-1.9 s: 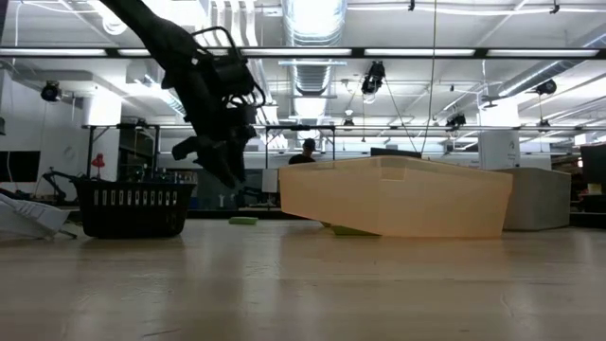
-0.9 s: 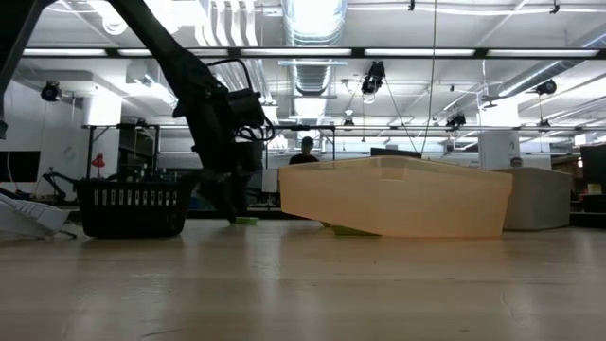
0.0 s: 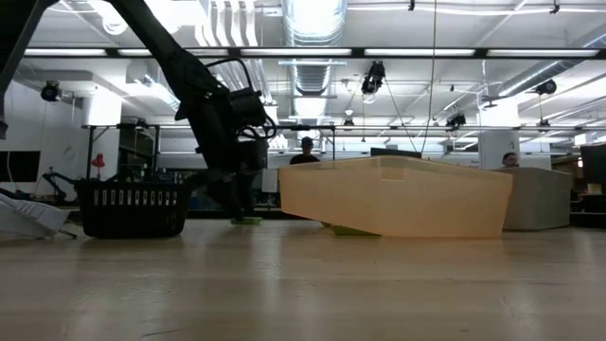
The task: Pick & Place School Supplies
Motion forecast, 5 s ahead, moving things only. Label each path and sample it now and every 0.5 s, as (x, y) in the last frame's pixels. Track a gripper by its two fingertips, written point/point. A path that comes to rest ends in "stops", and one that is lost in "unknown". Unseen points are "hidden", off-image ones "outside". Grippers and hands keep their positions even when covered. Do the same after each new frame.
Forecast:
green eraser: (246, 221) (249, 218) (249, 218) (249, 218) (258, 186) (280, 126) (299, 81) hidden hidden hidden hidden
robot's left gripper: (249, 208)/(240, 214) (243, 222)/(235, 227) (245, 220)/(238, 225) (247, 218)/(245, 219) (251, 198)/(249, 200) (280, 127)/(279, 127) (309, 73)/(307, 71) (340, 108)/(338, 107) (324, 169)/(324, 170) (326, 170)/(324, 171) (344, 121)/(344, 120)

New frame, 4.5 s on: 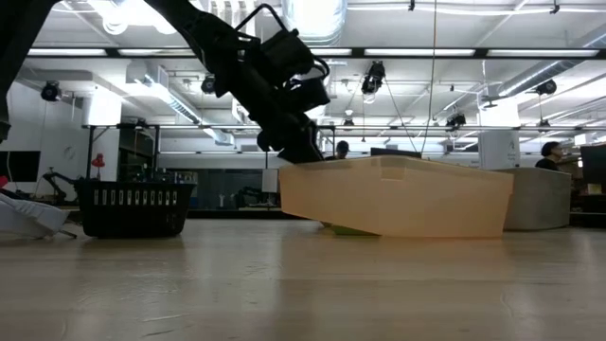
orange plastic bin: (396, 197) (396, 197) (396, 197) (389, 196) (382, 196) (372, 194) (349, 191) (326, 187) (304, 187) (284, 194) (264, 201)
robot's left gripper: (325, 170)/(324, 172) (342, 125)/(343, 124) (326, 140)/(327, 141) (302, 171)/(302, 173) (298, 178)/(297, 179) (297, 178)/(297, 178) (305, 155)/(305, 155) (294, 135)/(294, 135) (265, 147)/(265, 147) (234, 157)/(234, 157) (230, 178)/(230, 178)

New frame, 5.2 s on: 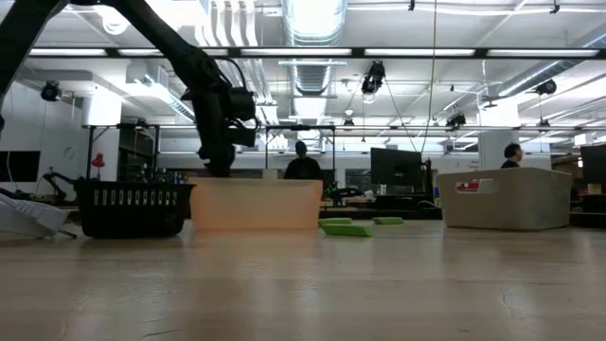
robot's left gripper: (226, 186)/(226, 186) (220, 183)/(221, 184) (219, 181)/(220, 183) (257, 84)/(257, 78) (235, 40)/(234, 35) (198, 86)/(195, 81) (180, 104)/(176, 97) (167, 137)/(166, 131) (164, 117)/(162, 111) (152, 110)/(148, 103) (154, 111)/(151, 103)

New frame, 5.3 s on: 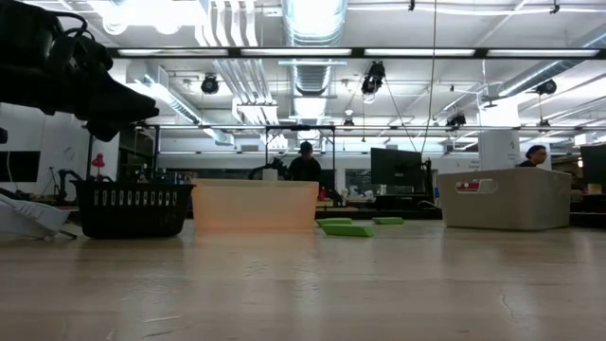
robot's right gripper: outside outside outside (363, 73)/(366, 77) (335, 108)/(338, 111) (327, 137)/(339, 145) (326, 157)/(342, 164) (319, 155)/(335, 163) (328, 182)/(343, 191) (324, 191)/(345, 203) (331, 207)/(350, 213)

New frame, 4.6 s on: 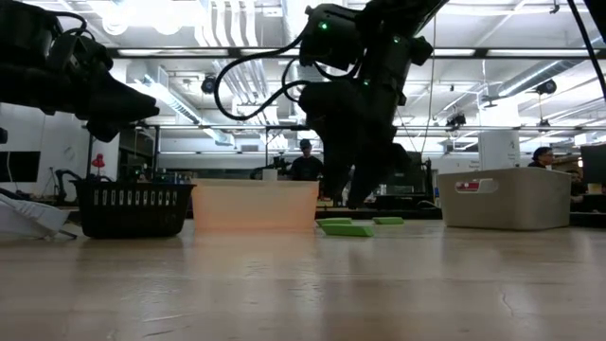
green eraser: (347, 230) (347, 230) (347, 230) (350, 230) (354, 205) (327, 158) (293, 107) (280, 130) hidden hidden hidden
orange plastic bin: (255, 205) (255, 205) (255, 205) (255, 205) (255, 205) (255, 205) (255, 205) (255, 205) (255, 205) (255, 205) (267, 205)
robot's right gripper: (328, 194)/(349, 206) (333, 211)/(350, 217) (334, 232)/(350, 234) (347, 235)/(356, 236) (354, 221)/(357, 221) (322, 138)/(326, 141) (288, 103)/(293, 110) (270, 134)/(275, 142) (263, 178)/(268, 183) (269, 176)/(275, 180) (313, 168)/(322, 172)

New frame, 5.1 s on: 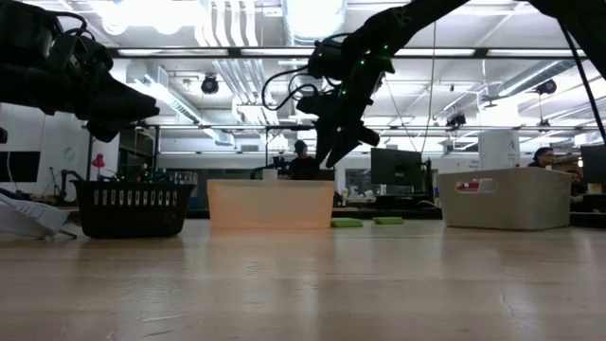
robot's right gripper: (317, 164)/(326, 167) (344, 182)/(347, 183) (339, 168)/(337, 171) (346, 191)/(339, 190) (344, 207)/(335, 208) (346, 213)/(336, 213) (350, 220)/(339, 219) (346, 220)/(342, 219) (345, 214)/(343, 214) (341, 204)/(339, 203) (343, 203)/(330, 201)

